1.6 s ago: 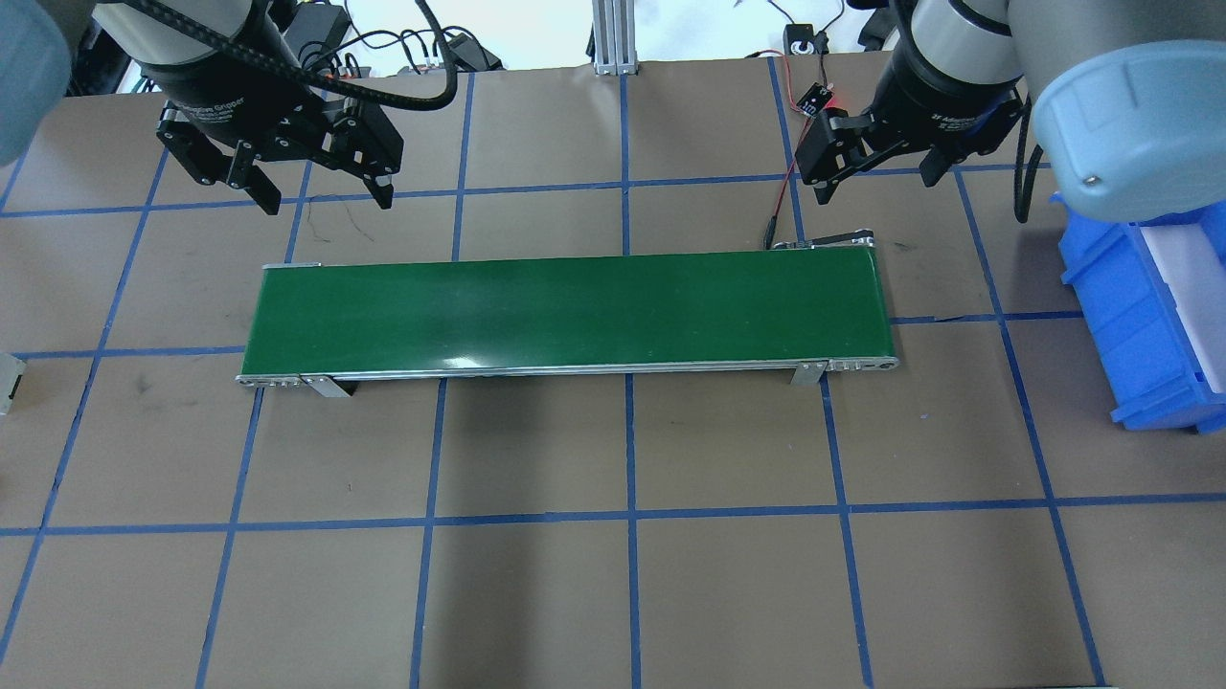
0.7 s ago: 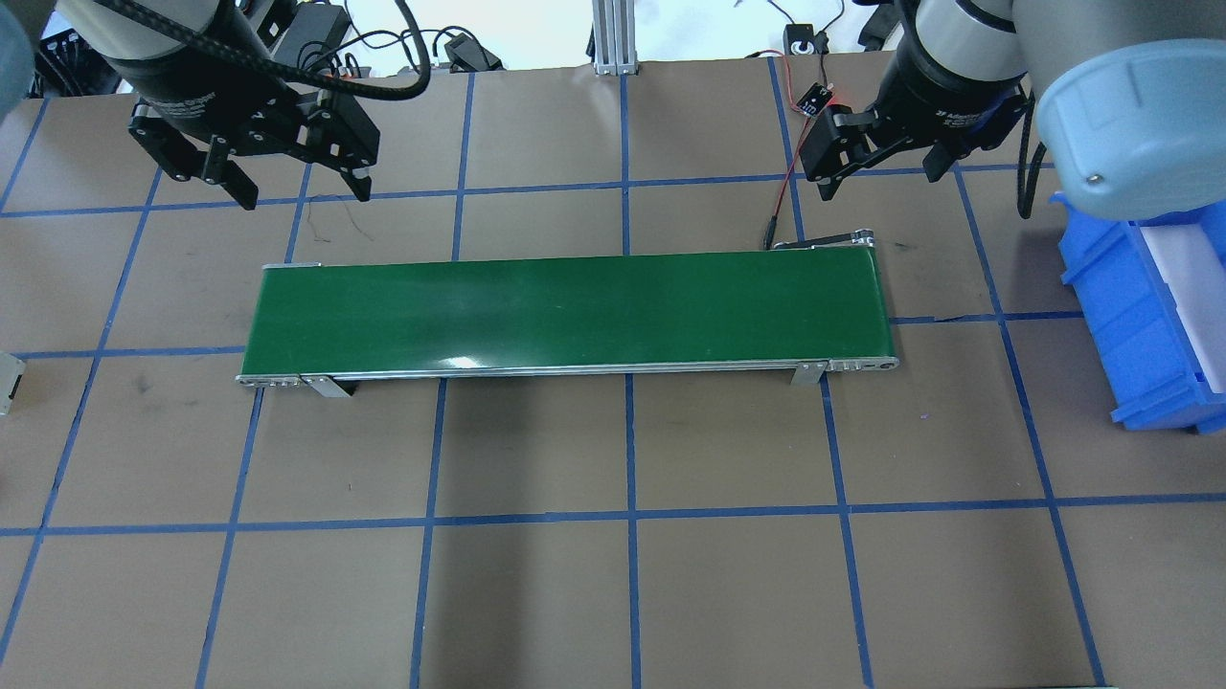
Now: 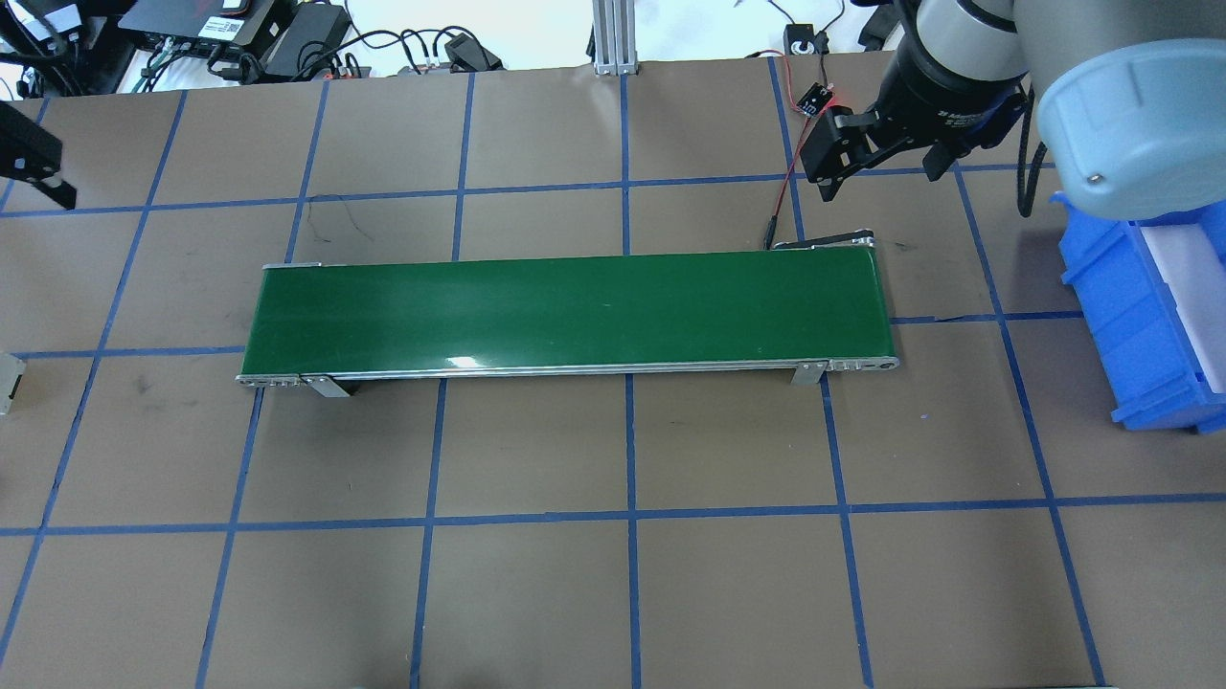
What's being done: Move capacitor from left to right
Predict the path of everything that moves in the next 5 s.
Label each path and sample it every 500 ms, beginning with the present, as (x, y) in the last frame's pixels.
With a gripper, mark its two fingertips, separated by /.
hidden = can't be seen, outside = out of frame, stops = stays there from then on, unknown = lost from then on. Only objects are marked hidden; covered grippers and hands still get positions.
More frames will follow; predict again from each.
robot's left gripper: outside/(57, 195) outside outside outside outside outside outside outside outside (84, 342)/(114, 339) (217, 314)/(245, 313)
robot's right gripper: (827, 191)/(923, 173) (825, 189)/(921, 172) (821, 188)/(918, 172) (826, 189)/(923, 172) (827, 190)/(924, 173) (827, 194)/(924, 178) (825, 198)/(922, 181) (823, 199)/(919, 184) (826, 210)/(922, 194) stops

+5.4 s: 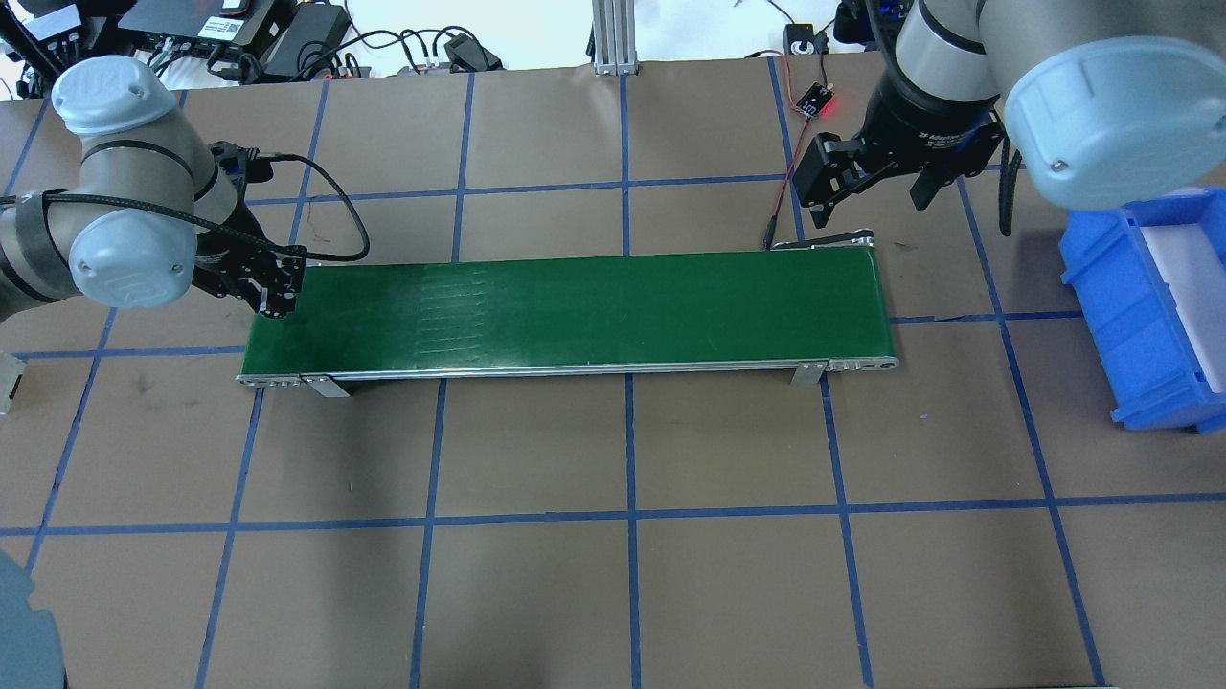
dark cylindrical capacitor: (278, 299) (289, 300) (303, 305) (330, 304) (360, 302) (391, 302) (421, 302) (453, 300) (485, 299) (514, 297) (544, 297)
robot's left gripper: (254, 305)/(281, 304) (269, 306)/(296, 306) (272, 306)/(301, 307) (285, 302)/(330, 300) (314, 287)/(387, 280) (308, 253)/(398, 249) (269, 209)/(371, 212) stops
robot's right gripper: (820, 219)/(913, 203) (799, 232)/(887, 221) (766, 251)/(846, 245) (754, 266)/(829, 263) (744, 264)/(817, 262) (729, 259)/(800, 259) (728, 260)/(797, 261) (727, 271)/(796, 272) (726, 273)/(795, 274) (721, 267)/(789, 273) (709, 265)/(776, 275)

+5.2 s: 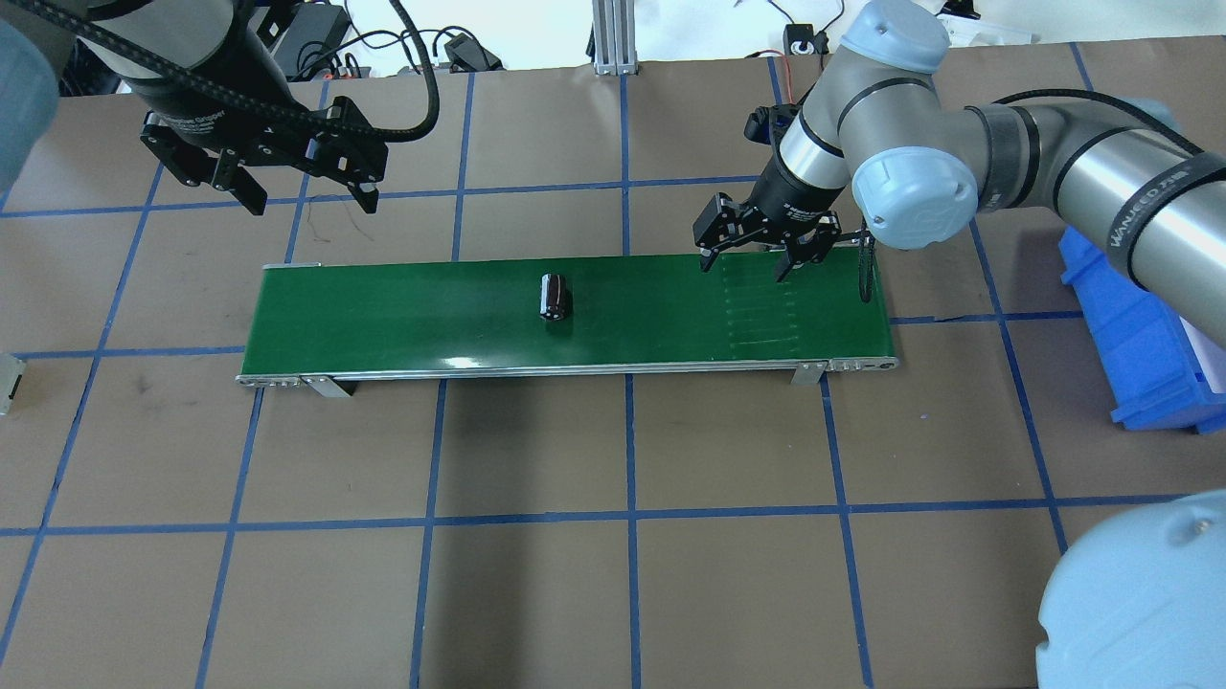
dark cylindrical capacitor: (554, 297) (587, 295) (622, 295) (655, 293) (686, 292) (718, 292) (749, 288) (824, 259) (928, 217) (1075, 207) hidden
robot's right gripper: (706, 265)/(773, 276) (705, 267)/(771, 277) (705, 282)/(771, 293) (705, 284)/(771, 295) (705, 284)/(772, 295) (705, 286)/(770, 297) (731, 290)/(761, 295) (776, 270)/(800, 273) (906, 218)/(935, 215) (1144, 226)/(1174, 219) outside

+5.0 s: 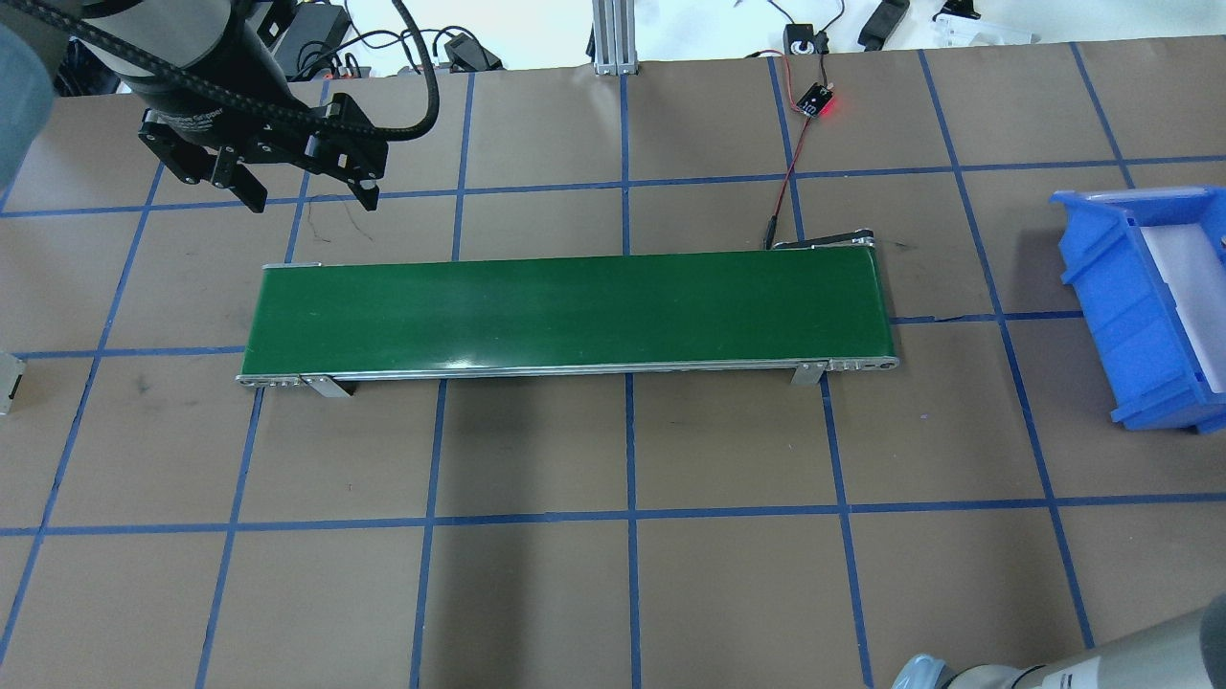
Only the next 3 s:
dark cylindrical capacitor: hidden (1220, 280) (1195, 285) (1183, 291) stops
robot's right gripper: outside (1210, 284)/outside (1186, 290)/(1213, 288) (1173, 295)/(1200, 293) (1174, 286)/outside outside (1157, 238)/outside

